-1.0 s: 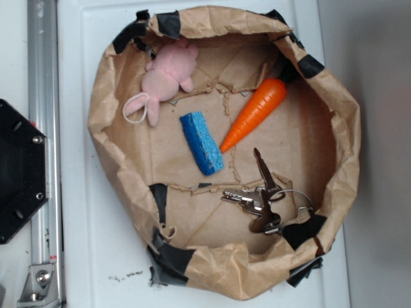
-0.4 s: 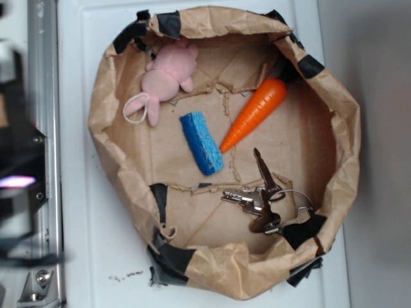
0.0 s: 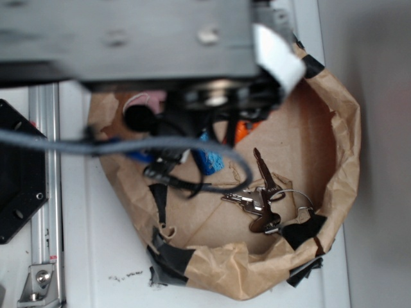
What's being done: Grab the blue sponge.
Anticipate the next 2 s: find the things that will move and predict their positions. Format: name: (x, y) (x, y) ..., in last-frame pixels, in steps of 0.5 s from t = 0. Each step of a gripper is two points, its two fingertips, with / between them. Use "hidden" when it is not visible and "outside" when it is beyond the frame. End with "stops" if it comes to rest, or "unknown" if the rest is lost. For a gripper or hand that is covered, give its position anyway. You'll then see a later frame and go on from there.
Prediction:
blue sponge: (202, 143) (202, 143) (202, 143) (208, 124) (214, 105)
orange toy carrot: (258, 110) (258, 110) (258, 110) (262, 111) (266, 113)
black robot gripper: (172, 112)/(230, 106) (176, 128)/(231, 117) (181, 145)/(230, 130) (186, 129)/(228, 117) (191, 112)/(227, 104)

